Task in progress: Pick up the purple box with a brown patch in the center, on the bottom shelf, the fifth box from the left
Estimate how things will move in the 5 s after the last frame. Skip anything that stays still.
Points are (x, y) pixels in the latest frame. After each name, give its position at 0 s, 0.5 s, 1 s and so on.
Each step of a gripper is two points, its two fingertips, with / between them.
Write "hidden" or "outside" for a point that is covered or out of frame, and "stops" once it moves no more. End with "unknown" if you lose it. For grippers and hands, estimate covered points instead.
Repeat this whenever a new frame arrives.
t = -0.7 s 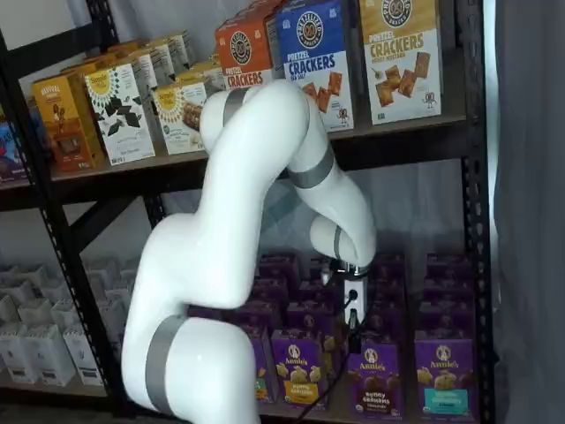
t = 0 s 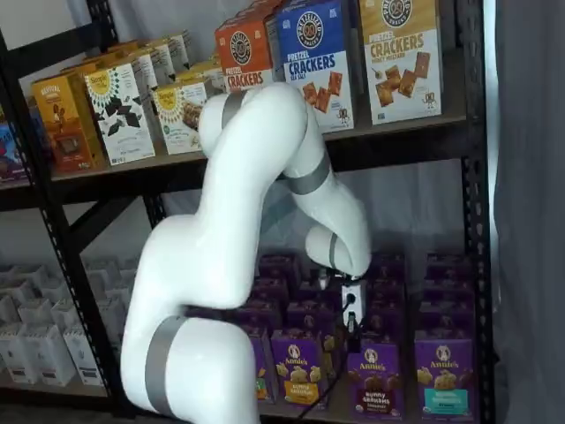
purple Annie's box with brown patch: (375, 378) (375, 378) (375, 378) (375, 378) (375, 378) (375, 378) (375, 378) (377, 378) (376, 379) (372, 386) (369, 391)
gripper: (355, 349)/(358, 319) (360, 354)/(363, 325) (363, 355)/(366, 327) (363, 361)/(366, 334) (364, 366)/(367, 338) (364, 365)/(366, 345) (365, 364)/(367, 347) (367, 362)/(368, 350) (368, 362)/(368, 354) (365, 365)/(366, 357) (359, 371)/(360, 363)

